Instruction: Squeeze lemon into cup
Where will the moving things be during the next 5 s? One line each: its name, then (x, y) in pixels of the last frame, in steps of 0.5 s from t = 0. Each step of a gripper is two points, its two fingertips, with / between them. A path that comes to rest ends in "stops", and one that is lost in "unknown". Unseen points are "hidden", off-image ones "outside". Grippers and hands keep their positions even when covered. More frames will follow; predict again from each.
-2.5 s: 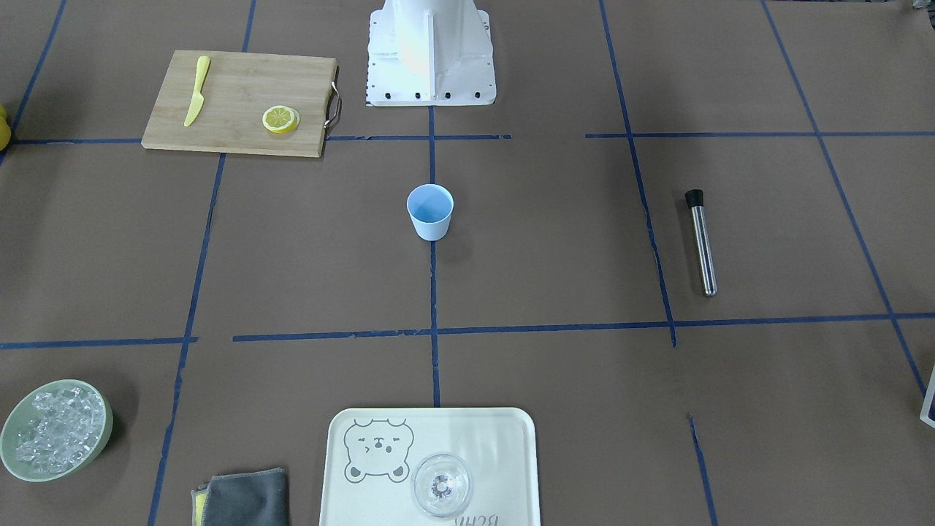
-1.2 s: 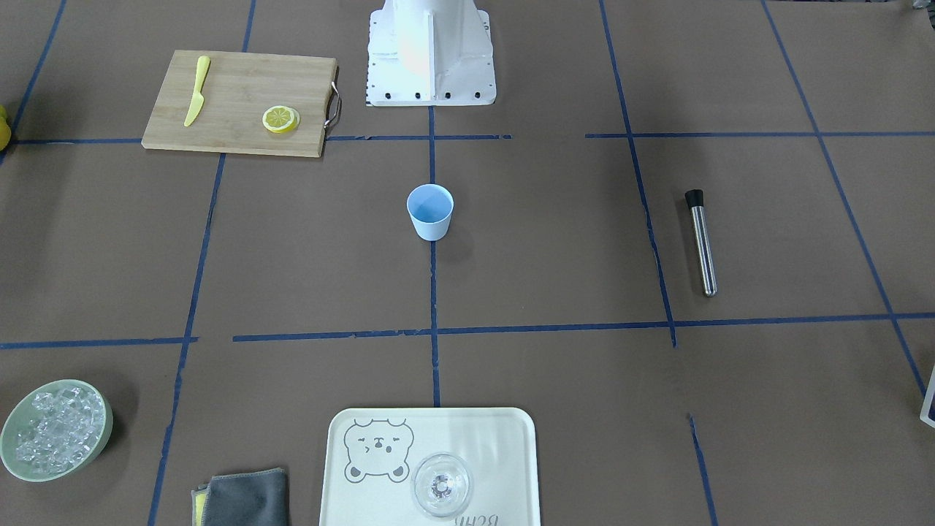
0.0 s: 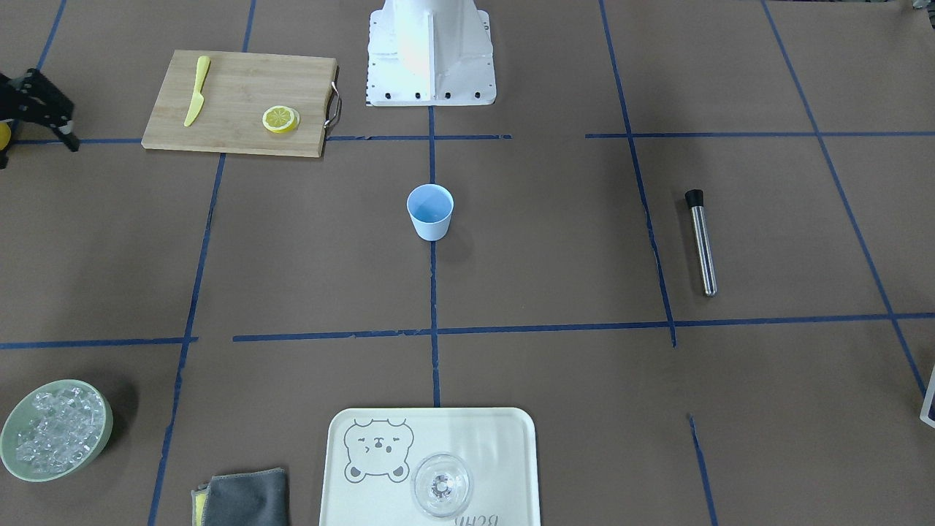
robot's right gripper: (123, 140)/(60, 153) (231, 118)/(176, 124) (279, 102)/(230, 106) (304, 106)/(258, 109) (301, 116)/(255, 118) (300, 121)/(256, 122) (297, 123)/(261, 124) (297, 122)/(261, 124) (298, 121)/(263, 123) (297, 121)/(266, 123) (295, 117)/(275, 118)

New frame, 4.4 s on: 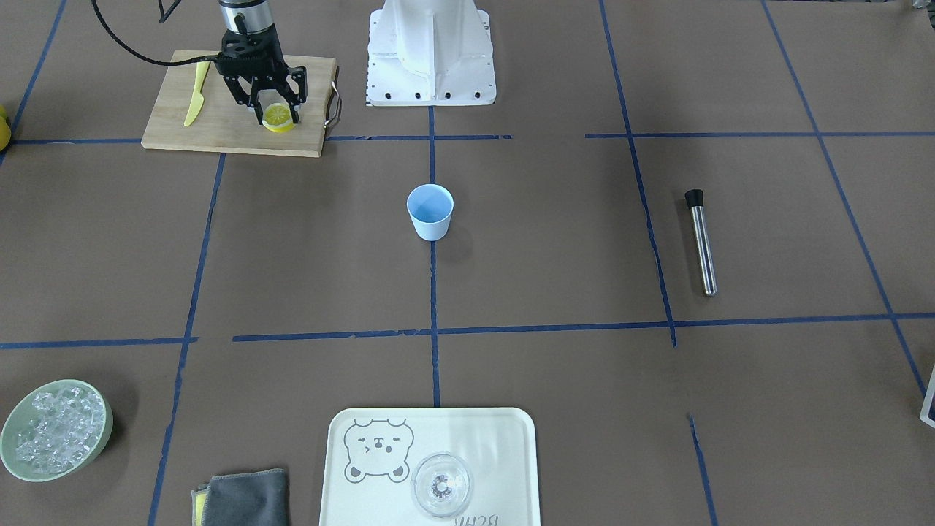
lemon slice: (278, 114) (277, 105) (278, 104) (295, 105) (349, 103) (398, 139) (427, 166) (430, 185) (431, 203) (430, 211) (430, 213)
robot's right gripper: (296, 122)/(266, 123) (295, 117)/(274, 119) (286, 120)/(279, 121) (309, 123)/(302, 124) (359, 113)/(352, 113) (408, 145)/(399, 145) (439, 195)/(431, 195) (438, 201)/(425, 200) (444, 200)/(413, 198) (459, 189)/(404, 186) (418, 197)/(359, 201)

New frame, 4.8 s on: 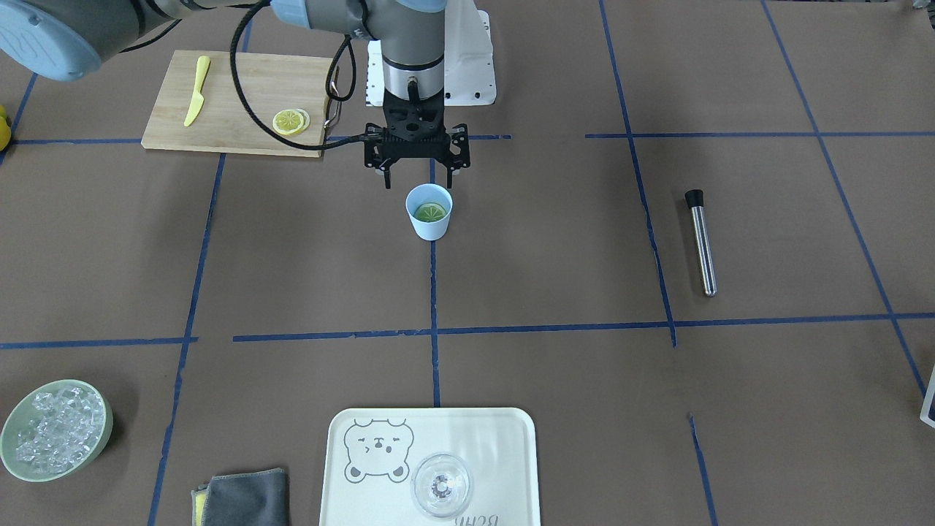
steel muddler with black tip: (701, 243) (701, 243) (701, 243) (701, 243) (701, 243) (701, 243) (701, 243) (701, 243) (701, 243) (701, 241) (661, 231)
robot's left gripper: outside outside outside (893, 236)/(832, 201) (816, 258)/(760, 234) (788, 286)/(735, 275) (755, 287)/(713, 277) (727, 282)/(692, 278) (723, 279)/(690, 275) (711, 278)/(695, 276) (693, 269)/(678, 265)
robot's right gripper: (446, 187)/(389, 188) (340, 227)/(275, 238) (160, 262)/(86, 284) outside outside outside outside stops

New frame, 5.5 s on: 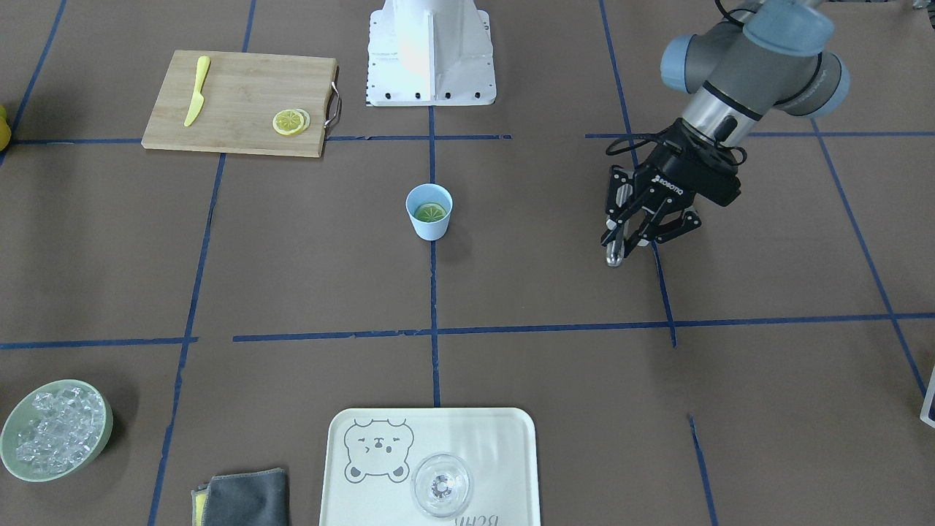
steel muddler with black tip: (618, 219) (564, 199) (510, 179) (456, 158) (422, 155) (419, 171) (420, 184) (422, 189) (417, 168) (456, 180) (512, 191)
robot's left gripper: (623, 255)/(607, 246) (576, 217)/(562, 202) (497, 179)/(486, 161) (443, 154)/(435, 137) (410, 146)/(403, 130) (400, 161)/(392, 146) (409, 186)/(401, 172) (407, 184)/(399, 170) (404, 162)/(395, 146) (435, 191)/(422, 175) (511, 221)/(494, 207)

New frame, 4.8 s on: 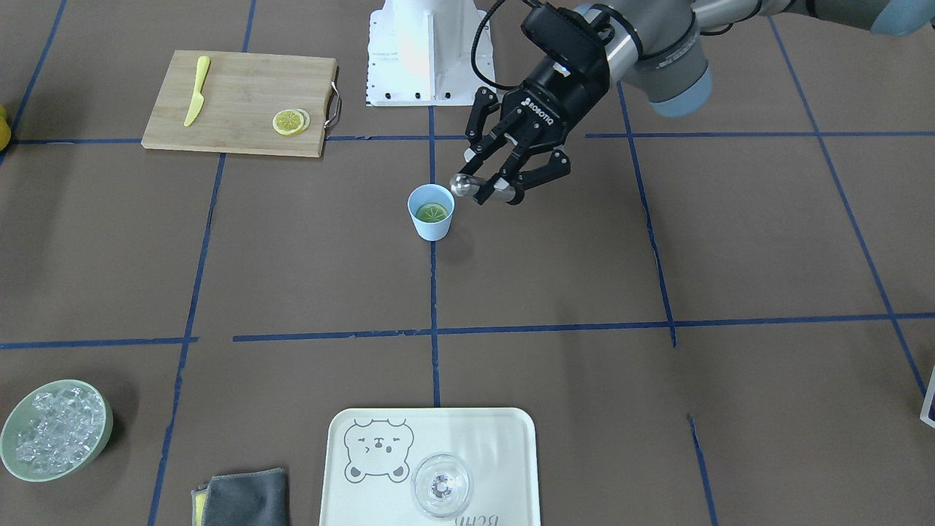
steel muddler with black tip: (481, 187) (563, 197) (646, 207) (729, 217) (725, 222) (720, 227) (715, 232) stops
robot's left gripper: (472, 201)/(456, 186) (597, 254)/(578, 243) (691, 260)/(672, 254) (743, 256)/(726, 255) (767, 268)/(750, 269) (748, 267)/(732, 268) (729, 267)/(714, 267) (731, 270)/(712, 271) (753, 264)/(702, 261) outside/(862, 255) outside

